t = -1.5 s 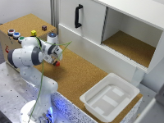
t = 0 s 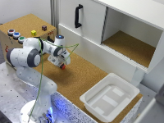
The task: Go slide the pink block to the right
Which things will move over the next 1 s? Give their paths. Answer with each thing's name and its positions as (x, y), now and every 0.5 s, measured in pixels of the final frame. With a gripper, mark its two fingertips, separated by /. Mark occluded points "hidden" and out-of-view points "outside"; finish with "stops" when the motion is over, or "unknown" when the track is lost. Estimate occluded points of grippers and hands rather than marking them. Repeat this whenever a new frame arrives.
pinkish-red block: (63, 67) (66, 69) (69, 71)
gripper: (61, 62)/(61, 62) (64, 65)/(64, 65) (67, 67)/(67, 67)

